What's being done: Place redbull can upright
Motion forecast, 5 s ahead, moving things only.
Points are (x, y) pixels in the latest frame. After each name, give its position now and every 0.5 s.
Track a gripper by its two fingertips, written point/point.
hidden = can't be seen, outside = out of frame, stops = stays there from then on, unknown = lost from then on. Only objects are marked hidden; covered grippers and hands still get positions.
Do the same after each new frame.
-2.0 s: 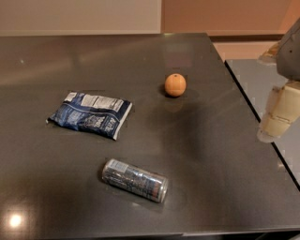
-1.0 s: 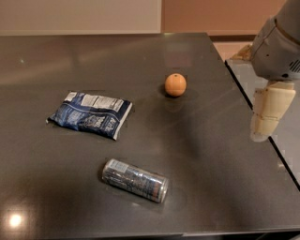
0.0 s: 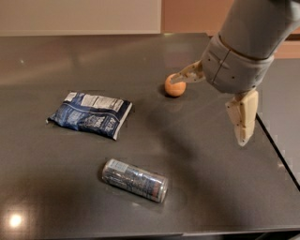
two-finger robot gripper: (171, 82)/(242, 145) (148, 93)/(234, 142) (128, 102)/(224, 133) (120, 105)/(215, 131) (100, 129)/(197, 133) (84, 160)/(179, 138) (79, 192)/(167, 144) (93, 212)/(167, 146) (109, 215)/(171, 141) (116, 217)/(175, 144) (123, 220)/(178, 147)

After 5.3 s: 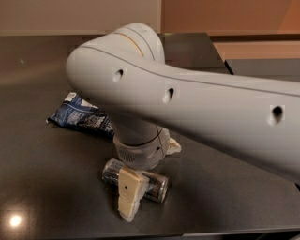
silver and blue Red Bull can: (135, 180) (135, 180) (131, 177) (127, 170) (125, 160) (126, 149) (130, 140) (130, 139) (130, 138) (137, 134) (146, 127)
two-finger robot gripper: (128, 221)/(180, 150) (141, 214)/(169, 170) (140, 206)/(160, 175) (131, 196)/(154, 170) (120, 181)/(149, 165) (110, 167)/(145, 159) (108, 155)/(145, 157) (108, 150)/(144, 157) (106, 146)/(142, 157) (113, 140)/(147, 156) (120, 131)/(153, 151)

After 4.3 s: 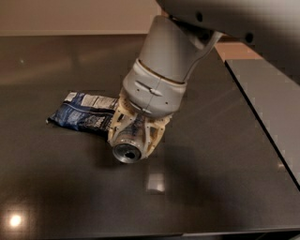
silver and blue Red Bull can: (135, 137) (143, 129) (150, 125) (157, 122) (162, 119) (161, 118) (161, 116) (160, 114) (159, 120) (160, 131) (159, 133)
two-finger robot gripper: (110, 143)/(145, 157) (118, 134)/(151, 153) (125, 127)/(155, 150) (133, 121)/(159, 148) (138, 112)/(157, 145) (137, 111)/(156, 145) (139, 105)/(155, 141) (143, 97)/(154, 136) (145, 103)/(154, 142) (146, 114)/(155, 152) (145, 115)/(152, 154)

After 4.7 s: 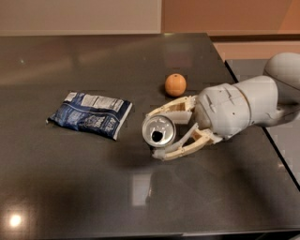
silver and blue Red Bull can: (160, 134) (158, 133) (156, 132) (154, 130) (159, 128) (167, 126) (173, 125) (179, 124) (182, 124) stops
two-finger robot gripper: (146, 117)/(156, 156) (145, 114)/(151, 153) (143, 111)/(146, 150) (143, 107)/(141, 146) (151, 102)/(143, 141) (162, 99)/(149, 136) (172, 98)/(157, 130) (181, 98)/(164, 127) (185, 99)/(168, 126) (186, 101)/(169, 125) (187, 103)/(171, 125)

